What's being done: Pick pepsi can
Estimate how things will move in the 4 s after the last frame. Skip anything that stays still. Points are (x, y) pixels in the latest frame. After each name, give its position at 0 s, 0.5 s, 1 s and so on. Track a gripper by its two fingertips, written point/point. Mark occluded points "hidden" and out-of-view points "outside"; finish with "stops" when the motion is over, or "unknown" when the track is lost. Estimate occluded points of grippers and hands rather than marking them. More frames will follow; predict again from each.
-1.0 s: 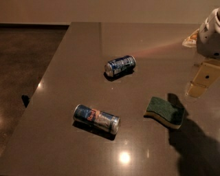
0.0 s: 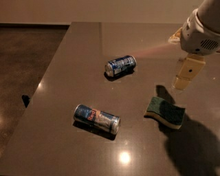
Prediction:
blue pepsi can: (120, 66) (120, 66) (120, 66) (120, 66) (120, 66) (120, 67) (124, 62) (129, 54) (135, 46)
robot gripper: (176, 92)/(169, 41) (162, 86)/(151, 41) (147, 80)/(134, 41) (140, 79)/(124, 44) (135, 80)/(117, 47) (128, 79)/(117, 58) (129, 73)/(121, 57) (134, 65)/(126, 49) (139, 56)/(131, 41)

